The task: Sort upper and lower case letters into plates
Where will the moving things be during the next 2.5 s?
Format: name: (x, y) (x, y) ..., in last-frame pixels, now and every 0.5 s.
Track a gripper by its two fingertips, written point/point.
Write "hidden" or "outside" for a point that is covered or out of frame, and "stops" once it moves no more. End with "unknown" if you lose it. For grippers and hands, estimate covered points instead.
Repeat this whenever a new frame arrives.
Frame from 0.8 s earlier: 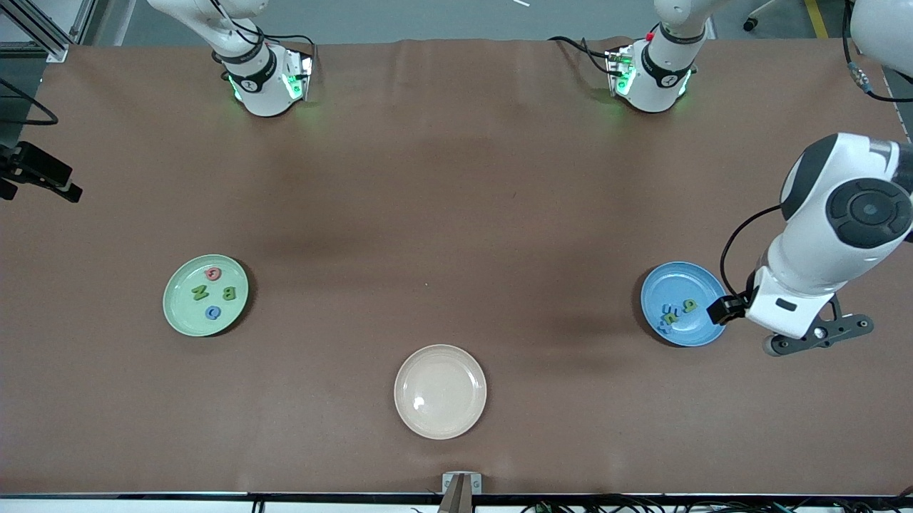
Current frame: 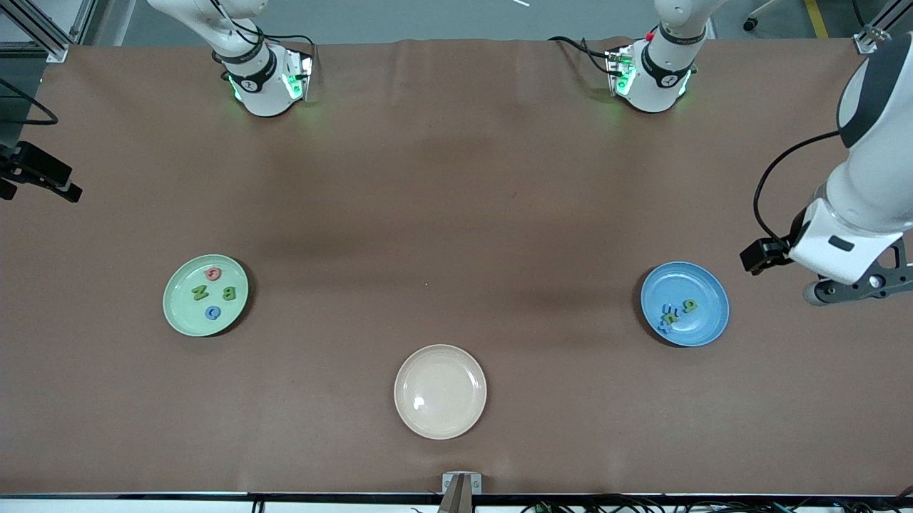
robot's left gripper: (754, 270)/(816, 258) (743, 230)/(807, 218) (785, 189)/(852, 180) (794, 160)/(857, 153) (781, 136)/(845, 133) (773, 146)/(836, 143)

